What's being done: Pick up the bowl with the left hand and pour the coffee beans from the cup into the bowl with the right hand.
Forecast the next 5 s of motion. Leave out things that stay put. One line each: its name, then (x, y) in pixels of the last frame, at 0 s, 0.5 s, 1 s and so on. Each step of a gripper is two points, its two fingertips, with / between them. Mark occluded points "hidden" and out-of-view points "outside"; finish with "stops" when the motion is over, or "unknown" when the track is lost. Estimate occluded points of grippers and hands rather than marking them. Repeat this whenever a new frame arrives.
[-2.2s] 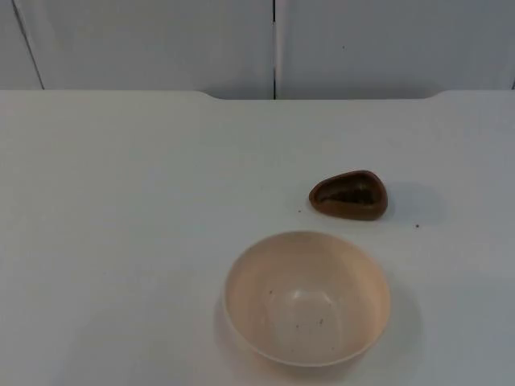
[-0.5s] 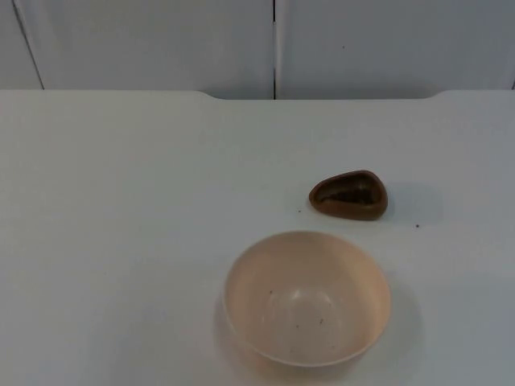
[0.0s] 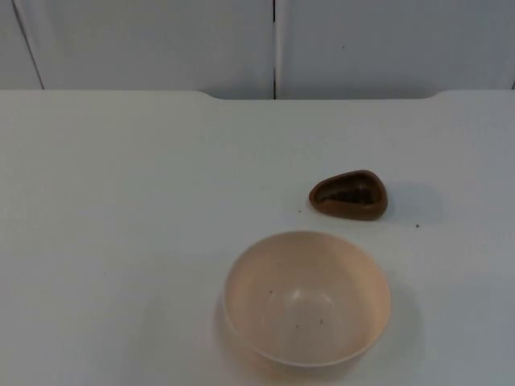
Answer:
pale pink bowl: (307, 299) (307, 299) (307, 299) (307, 299) (307, 299) (307, 299) (307, 299) (307, 299) (304, 294) (290, 266) (275, 238)
robot's left gripper: outside outside outside/(8, 108) outside/(63, 121) (99, 217)/(180, 209) (139, 252)/(217, 245) (162, 297)/(237, 292) (181, 289)/(250, 279) (187, 292)/(255, 284) (209, 293)/(233, 290) (222, 252)/(223, 252)

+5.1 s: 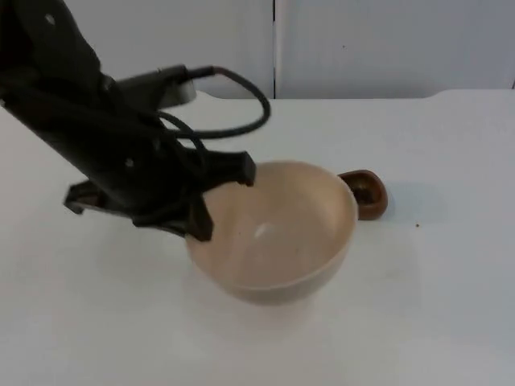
pale pink bowl: (272, 232) (170, 174) (162, 183) (157, 222) (156, 225) (155, 226) (157, 228) stops
robot's left gripper: (207, 236)/(208, 236) (101, 168)/(102, 168) (91, 180)/(92, 180) (79, 218)/(81, 218) (78, 220)/(80, 220) (78, 221)/(79, 221) (79, 223)/(80, 223) stops
robot's right gripper: outside outside outside outside outside outside outside outside outside outside (493, 1)/outside

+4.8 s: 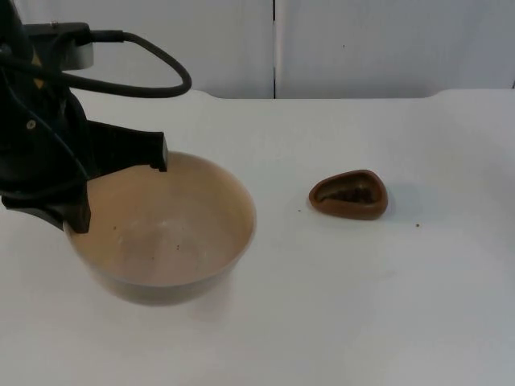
pale pink bowl: (160, 228) (161, 227) (163, 226) (163, 226) (163, 225) (164, 225) (166, 225) (166, 225) stops
brown triangular cup: (349, 195) (349, 195) (349, 195) (349, 195) (349, 195) (353, 195) (360, 195) (363, 187) (368, 167) (373, 148) (386, 109)
dark coffee beans: (351, 196) (351, 196) (351, 196) (351, 196) (351, 196) (354, 197) (360, 197) (363, 189) (367, 170) (372, 152) (384, 114)
robot's left gripper: (81, 225)/(83, 225) (83, 225)/(84, 225) (84, 224)/(85, 224) (85, 223)/(86, 223) (85, 224)/(87, 223) (86, 223)/(87, 223) (88, 225)/(89, 225) (88, 225)/(90, 225) (90, 224)/(92, 223) stops
robot's right gripper: outside (438, 47)/(513, 39) (414, 135)/(483, 124) (387, 173)/(451, 163) (377, 190)/(434, 183) (376, 195)/(411, 192) (378, 194)/(406, 192) (381, 193)/(403, 192) (386, 191)/(396, 190) (390, 163)/(399, 162) (412, 106)/(421, 105)

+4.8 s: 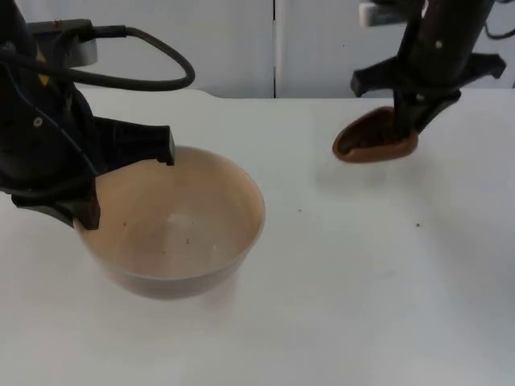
pale pink bowl: (169, 222) (169, 222) (170, 222) (170, 221) (171, 221) (173, 220) (176, 218) stops
brown triangular cup: (376, 136) (402, 69) (367, 54) (331, 38) (289, 37) (245, 66) (247, 58) (235, 36) (216, 10) (204, 2) (201, 1)
dark coffee beans: (374, 141) (400, 74) (363, 59) (326, 44) (282, 47) (236, 79) (235, 71) (220, 55) (201, 47) (203, 232) (197, 244)
robot's right gripper: (401, 131)/(410, 130) (431, 62)/(441, 60) outside outside (324, 15)/(334, 11) (266, 43)/(276, 37) (271, 18)/(281, 9) outside outside outside outside

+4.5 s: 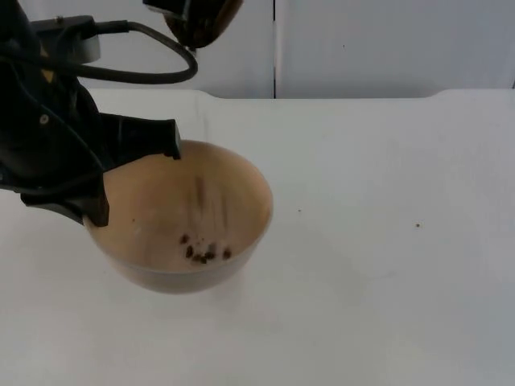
pale pink bowl: (179, 216) (178, 219) (177, 222) (177, 224) (178, 220) (179, 218) (181, 215) (184, 212) (186, 208) (180, 218) (171, 231)
brown triangular cup: (204, 2) (201, 1) (198, 1) (196, 0) (196, 1) (212, 3) (260, 3) (315, 3) (370, 2) (396, 60) (416, 131)
dark coffee beans: (203, 232) (197, 244) (190, 256) (187, 263) (188, 260) (190, 258) (193, 255) (196, 252) (198, 249) (192, 256) (183, 265)
robot's left gripper: (101, 219)/(103, 219) (102, 219)/(103, 219) (100, 225)/(101, 224) (100, 224)/(101, 224) (100, 224)/(101, 224) (101, 223)/(103, 223) (102, 222)/(103, 222) (102, 222)/(103, 222) (107, 215)/(108, 215) (106, 197)/(107, 197) (82, 214)/(83, 214)
robot's right gripper: outside outside outside outside outside outside outside outside outside (437, 54)/(446, 51) (462, 147)/(471, 145)

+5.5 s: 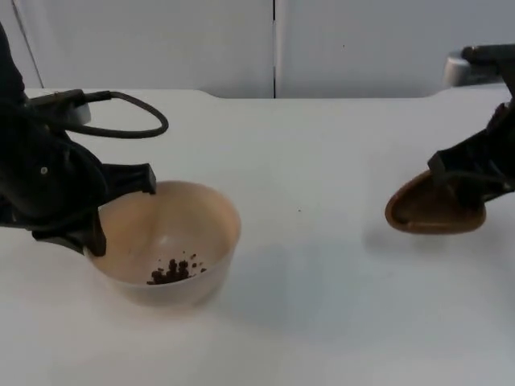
brown triangular cup: (435, 203) (430, 242) (428, 258) stops
robot's left gripper: (99, 250)/(100, 250) (101, 243)/(102, 243) (93, 239)/(94, 239) (70, 241)/(114, 237) (64, 201)/(112, 195) (17, 86)/(72, 76) outside outside outside outside outside
robot's right gripper: (465, 200)/(475, 199) (459, 252)/(467, 250) (454, 258)/(463, 257) (454, 258)/(464, 257) (437, 261)/(488, 255) (485, 104)/outside outside outside outside outside outside

